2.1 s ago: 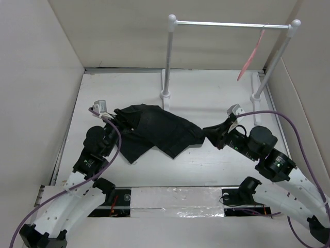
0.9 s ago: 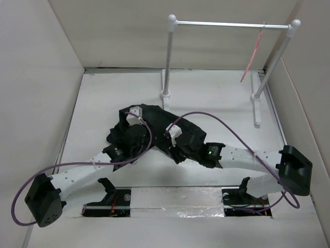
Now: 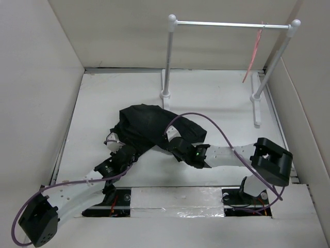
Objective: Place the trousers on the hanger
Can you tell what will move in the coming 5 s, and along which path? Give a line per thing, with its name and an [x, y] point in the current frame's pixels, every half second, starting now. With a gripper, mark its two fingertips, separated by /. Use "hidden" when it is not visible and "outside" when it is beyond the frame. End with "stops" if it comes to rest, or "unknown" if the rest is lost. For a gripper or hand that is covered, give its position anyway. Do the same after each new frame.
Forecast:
black trousers: [154, 129] [163, 129] [174, 130] [193, 137] [195, 135] [195, 132] [194, 132] [193, 132] [190, 133] [196, 137] [208, 139]
robot's left gripper: [132, 152]/[139, 146] [135, 147]/[139, 143] [125, 131]/[125, 131] [128, 128]/[128, 128] [152, 158]/[156, 157] [163, 173]/[165, 173] [168, 173]/[176, 175] [176, 174]/[179, 175] [147, 149]/[147, 149] [86, 118]/[86, 118] [111, 123]/[111, 123]
robot's right gripper: [177, 149]/[177, 149] [194, 123]/[194, 123] [222, 112]/[222, 112] [235, 110]/[235, 110] [238, 97]/[238, 97] [239, 90]/[239, 90] [239, 89]/[239, 89] [239, 90]/[239, 90] [241, 99]/[241, 99] [247, 99]/[247, 99] [258, 103]/[267, 109]

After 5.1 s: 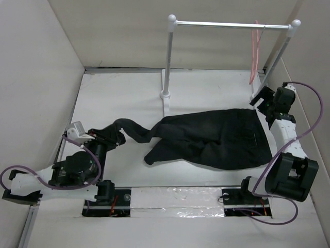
black trousers: [210, 139] [206, 142] [206, 142] [205, 142] [205, 142] [207, 140] [207, 138] [205, 137] stops
robot's left gripper: [114, 124]/[114, 124] [145, 110]/[150, 107] [130, 128]/[133, 126] [104, 108]/[107, 104] [104, 112]/[108, 109] [107, 113]/[110, 110] [108, 113]/[112, 110] [112, 121]/[116, 118] [109, 128]/[113, 122] [113, 120]/[115, 117] [97, 95]/[97, 95]
robot's right gripper: [252, 99]/[266, 109] [233, 104]/[233, 104] [174, 146]/[178, 139] [131, 163]/[134, 147] [125, 160]/[127, 145] [125, 151]/[125, 151] [124, 100]/[127, 96] [145, 97]/[146, 96] [170, 116]/[170, 116] [186, 127]/[190, 123] [196, 124]/[203, 121]

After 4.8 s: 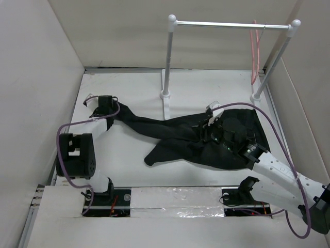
black trousers: [205, 137] [199, 138] [188, 137] [180, 137] [176, 137] [176, 137] [175, 137] [169, 141] stops
robot's left gripper: [109, 115]/[109, 115] [75, 92]/[75, 92] [101, 105]/[103, 103] [139, 142]/[142, 142] [143, 156]/[153, 155] [147, 150]/[147, 150] [102, 117]/[102, 117] [67, 132]/[76, 125] [143, 116]/[149, 115] [184, 129]/[191, 130] [166, 125]/[172, 126]
robot's right gripper: [192, 126]/[199, 121] [196, 123]/[203, 119] [191, 130]/[191, 130] [199, 133]/[200, 133] [201, 138]/[204, 136] [206, 135]/[209, 134] [207, 135]/[214, 133] [211, 132]/[224, 129] [235, 122]/[236, 123] [244, 119]/[251, 123] [242, 115]/[243, 116]

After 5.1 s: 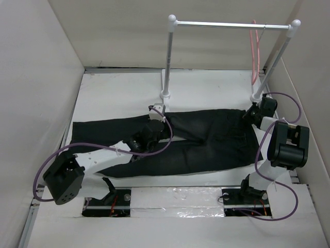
black trousers: [168, 143] [170, 141] [171, 140] [171, 139] [171, 139] [170, 137] [172, 133] stops
robot's left gripper: [166, 124]/[172, 125] [148, 120]/[154, 119] [110, 127]/[117, 121] [100, 129]/[105, 121] [98, 124]/[103, 118] [102, 115]/[102, 115] [100, 95]/[105, 89] [87, 125]/[94, 113] [83, 145]/[88, 136] [83, 135]/[83, 135] [76, 132]/[79, 126]
robot's right gripper: [242, 115]/[242, 115] [251, 99]/[251, 99] [238, 99]/[251, 107] [212, 127]/[212, 127] [202, 131]/[203, 130] [200, 127]/[202, 126] [193, 129]/[197, 126] [190, 131]/[190, 131] [192, 130]/[194, 129] [191, 132]/[193, 130] [190, 132]/[192, 131]

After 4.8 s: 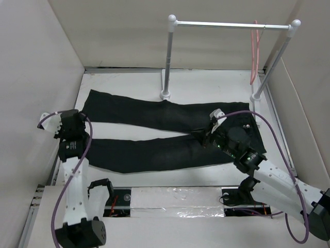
black trousers: [172, 133] [172, 133] [172, 133] [168, 131] stops
robot's left gripper: [73, 126]/[73, 126] [81, 145]/[86, 136] [84, 142]/[84, 142] [70, 129]/[70, 129] [80, 121]/[80, 121] [87, 113]/[95, 103] [81, 147]/[82, 144] [78, 155]/[78, 149] [79, 143]/[79, 143] [76, 128]/[76, 128] [86, 124]/[86, 124]
robot's right gripper: [191, 132]/[193, 130] [189, 133]/[191, 132] [188, 134]/[190, 133] [186, 136]/[188, 134] [187, 135]/[189, 133] [185, 137]/[186, 136] [186, 136]/[186, 136] [189, 141]/[191, 139] [189, 142]/[192, 139] [210, 135]/[215, 135] [231, 134]/[236, 136]

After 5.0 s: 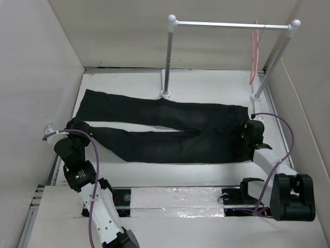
black trousers: [168, 129] [165, 127] [164, 127] [164, 127] [168, 128] [176, 128] [166, 121] [166, 114] [169, 111] stops
robot's left gripper: [86, 124]/[86, 124] [94, 125]/[94, 125] [96, 124]/[96, 124] [98, 123]/[98, 123] [97, 124]/[97, 124] [85, 121]/[85, 121] [77, 120]/[77, 120] [81, 105]/[81, 105] [86, 88]/[87, 88] [86, 93]/[93, 85] [102, 127]/[108, 118]
robot's right gripper: [231, 134]/[236, 136] [220, 120]/[224, 122] [235, 126]/[241, 130] [243, 144]/[248, 150] [257, 140]/[257, 141] [267, 141]/[268, 142] [268, 108]/[269, 109] [257, 97]/[258, 97] [248, 88]/[261, 96] [231, 119]/[231, 119] [214, 122]/[227, 126]

